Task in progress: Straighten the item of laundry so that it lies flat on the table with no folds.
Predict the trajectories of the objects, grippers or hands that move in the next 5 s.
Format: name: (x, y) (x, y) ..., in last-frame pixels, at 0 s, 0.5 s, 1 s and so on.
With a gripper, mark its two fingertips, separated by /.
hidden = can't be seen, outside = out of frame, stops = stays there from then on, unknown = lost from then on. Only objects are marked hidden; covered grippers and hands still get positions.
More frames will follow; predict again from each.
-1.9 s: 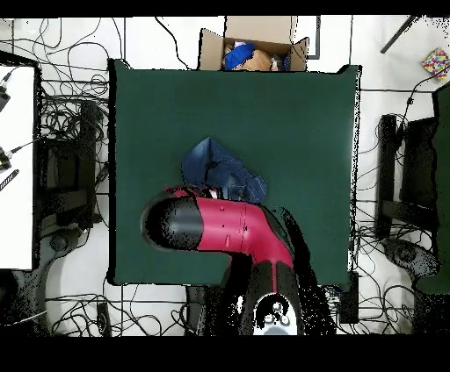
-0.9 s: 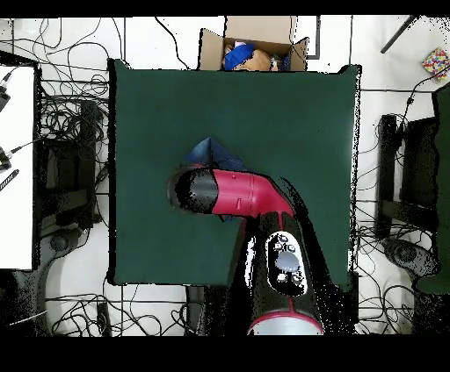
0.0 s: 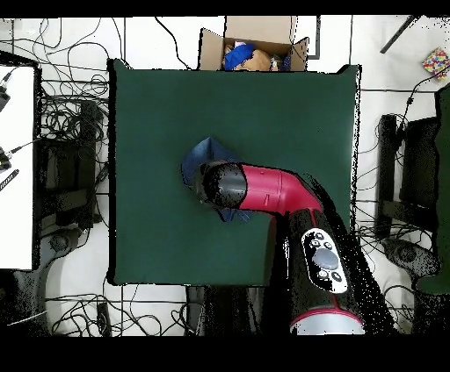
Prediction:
gripper: (217, 170)/(230, 169) (229, 157)/(244, 157) (251, 139)/(266, 139) (245, 137)/(260, 136) (238, 133)/(253, 131) (245, 132)/(260, 131) (260, 127)/(275, 127) (257, 128)/(271, 128) (253, 137)/(266, 136) (240, 150)/(253, 149) (235, 158)/(248, 157)

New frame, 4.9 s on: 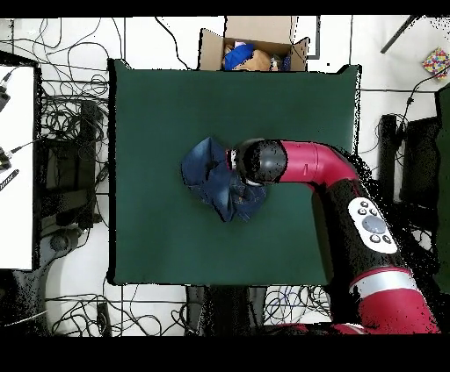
gripper: (235, 158)/(248, 156) (244, 149)/(258, 148) (266, 139)/(279, 138) (268, 138)/(281, 136) (262, 137)/(275, 135) (257, 137)/(270, 135) (256, 152)/(270, 149) (256, 157)/(269, 154) (248, 155)/(261, 151) (241, 157)/(253, 153) (245, 151)/(257, 148)

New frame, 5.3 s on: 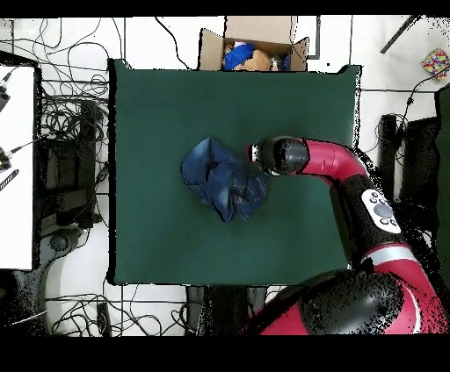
gripper: (251, 149)/(262, 147) (268, 144)/(281, 141) (285, 139)/(301, 137) (283, 159)/(298, 156) (264, 174)/(278, 170) (220, 177)/(234, 171) (204, 170)/(217, 164) (222, 174)/(236, 169) (245, 173)/(259, 169) (245, 174)/(259, 170) (242, 176)/(255, 172)

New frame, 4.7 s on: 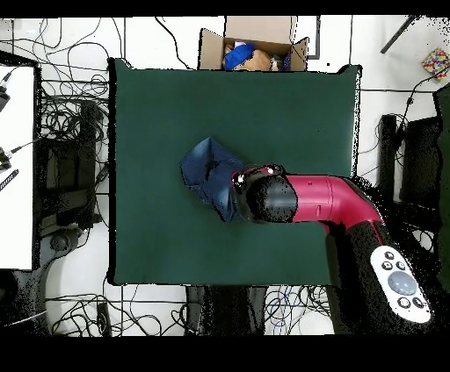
gripper: (244, 174)/(258, 170) (238, 179)/(251, 175) (234, 182)/(246, 179) (240, 177)/(252, 173) (255, 164)/(268, 161) (257, 166)/(270, 162) (256, 166)/(269, 162) (239, 161)/(251, 156) (224, 160)/(235, 155) (224, 148)/(235, 143) (225, 144)/(237, 140)

